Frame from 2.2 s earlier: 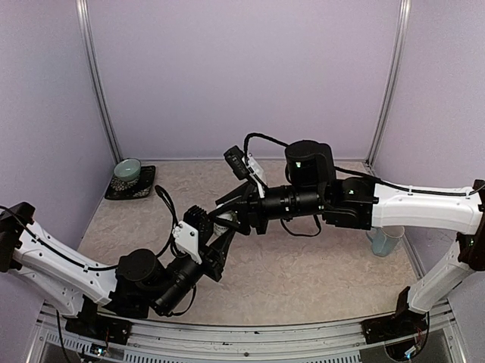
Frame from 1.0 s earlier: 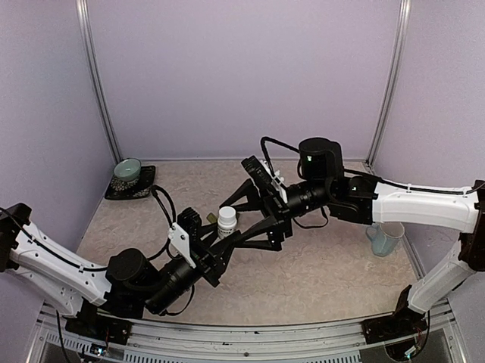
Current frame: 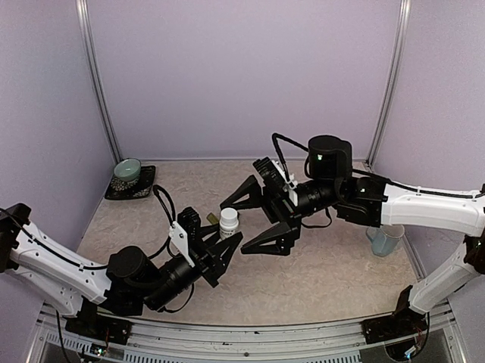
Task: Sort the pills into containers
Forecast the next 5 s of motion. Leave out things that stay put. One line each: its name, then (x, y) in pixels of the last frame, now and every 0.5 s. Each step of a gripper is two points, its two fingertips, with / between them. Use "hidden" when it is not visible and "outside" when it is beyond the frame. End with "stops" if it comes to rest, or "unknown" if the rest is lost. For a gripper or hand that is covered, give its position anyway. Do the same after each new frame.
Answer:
white pill bottle: (229, 224) (222, 219) (226, 221) (229, 224) (230, 226) (227, 225) (231, 228) (236, 230) stops
robot's left gripper: (228, 224)/(240, 233) (222, 219)/(234, 229) (226, 222)/(238, 232) (229, 223)/(241, 234) (230, 226)/(241, 236) (226, 223)/(237, 233) (230, 226)/(241, 237) (237, 230)/(248, 242) stops
robot's right gripper: (242, 251)/(222, 210) (255, 252)/(235, 209) (236, 240)/(221, 198) (235, 256)/(213, 215) (243, 258)/(225, 216) (251, 258)/(234, 214) (247, 249)/(234, 207) (243, 252)/(223, 211) (248, 253)/(229, 215) (247, 248)/(234, 215) (235, 239)/(226, 215)

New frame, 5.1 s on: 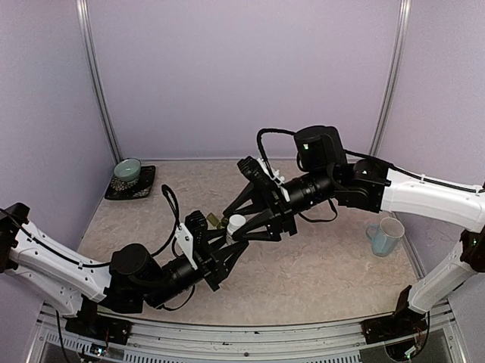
white pill bottle: (236, 230) (234, 228) (236, 222) (256, 200) (278, 198) (290, 199) hidden hidden hidden (321, 223) (321, 223)
robot's left gripper: (236, 230)/(247, 241) (234, 228)/(246, 240) (224, 221)/(249, 245) (202, 217)/(232, 241) (190, 217)/(221, 233) (174, 217)/(205, 225) (170, 218)/(201, 221) (171, 218)/(202, 222) (172, 219)/(202, 222) (172, 216)/(202, 217) (179, 200)/(204, 196)
robot's right gripper: (233, 238)/(225, 217) (229, 235)/(224, 223) (231, 224)/(228, 213) (250, 199)/(251, 191) (273, 192)/(278, 185) (294, 201)/(301, 197) (310, 210)/(317, 208) (314, 217)/(322, 215) (314, 219)/(324, 217) (304, 205)/(320, 201) (265, 194)/(274, 190)

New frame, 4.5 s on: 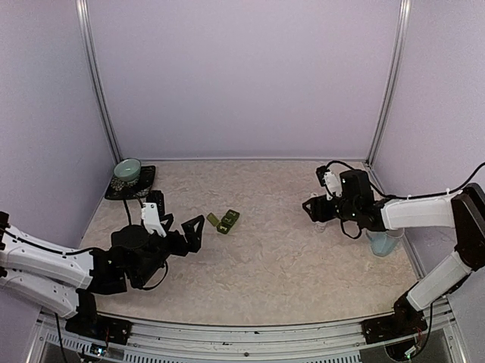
green pill organizer: (225, 222) (225, 222) (225, 222) (225, 222) (225, 222) (224, 223) (224, 229) stops
robot's left gripper: (172, 216)/(202, 217) (179, 200)/(204, 196) (196, 205)/(217, 202) (200, 206)/(218, 203) (196, 214)/(213, 209) (182, 207)/(200, 202) (179, 209)/(198, 204) (178, 211)/(198, 206) (175, 208)/(195, 203) stops
robot's right gripper: (304, 205)/(320, 201) (265, 194)/(274, 190) (240, 201)/(247, 199) (234, 209)/(241, 207) (228, 208)/(233, 206) (225, 215)/(227, 212) (233, 230)/(233, 225) (232, 248)/(233, 234) (231, 247)/(240, 229) (224, 248)/(236, 230) (224, 245)/(235, 232)

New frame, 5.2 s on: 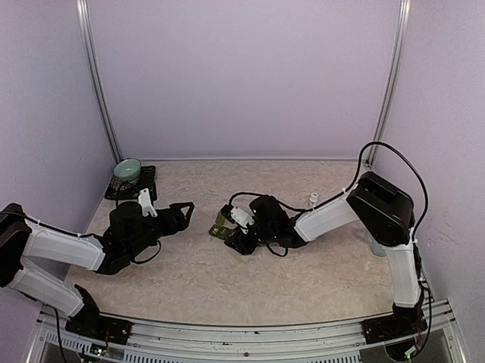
green pill organizer: (223, 231) (224, 235) (224, 235) (220, 239) (217, 244) (216, 251) (216, 247) (215, 247) (219, 246) (225, 238) (230, 223)
robot's left gripper: (172, 210)/(192, 204) (171, 210)/(191, 205) (170, 213)/(191, 208) (170, 213)/(190, 208) (184, 211)/(204, 206) (205, 215)/(217, 216) (205, 218)/(218, 219) (198, 215)/(212, 215) (211, 218)/(218, 225) (213, 223)/(219, 231) (214, 222)/(219, 225)
robot's right gripper: (226, 245)/(235, 234) (229, 252)/(236, 240) (226, 249)/(233, 238) (232, 254)/(236, 245) (222, 259)/(224, 247) (225, 266)/(226, 253) (225, 261)/(225, 247) (225, 262)/(224, 248) (226, 259)/(226, 246) (230, 249)/(232, 236) (233, 234)/(237, 220)

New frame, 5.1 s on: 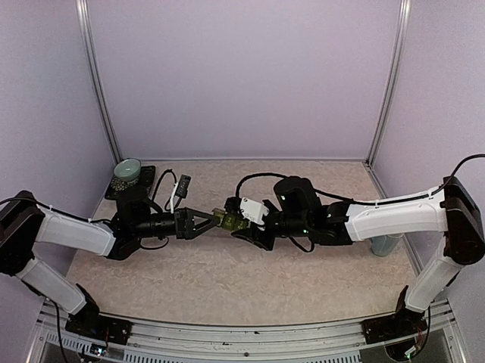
green pill organizer: (230, 221) (230, 220) (231, 217) (232, 215) (234, 213) (231, 209) (228, 205) (225, 204) (223, 208) stops
robot's left gripper: (213, 218)/(218, 220) (211, 207)/(220, 199) (217, 209)/(226, 199) (219, 210)/(225, 203) (221, 210)/(226, 203) (222, 207)/(225, 203) (221, 203)/(223, 200) (219, 207)/(225, 199) (220, 206)/(225, 199) stops
robot's right gripper: (234, 233)/(238, 220) (234, 232)/(239, 219) (236, 230)/(241, 216) (237, 227)/(242, 214) (236, 226)/(242, 213) (233, 224)/(239, 211) (232, 220)/(239, 208) (228, 213)/(234, 201) (228, 221)/(233, 209) stops

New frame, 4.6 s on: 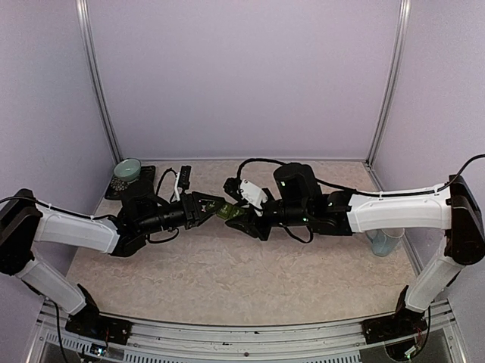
robot's right gripper: (228, 222)/(233, 210) (224, 226)/(234, 202) (222, 233)/(235, 201) (223, 230)/(235, 199) (224, 227)/(234, 202) (224, 226)/(233, 203) (221, 224)/(229, 203) (220, 233)/(228, 210) (222, 231)/(230, 210) (223, 230)/(231, 210) (224, 228)/(228, 216)

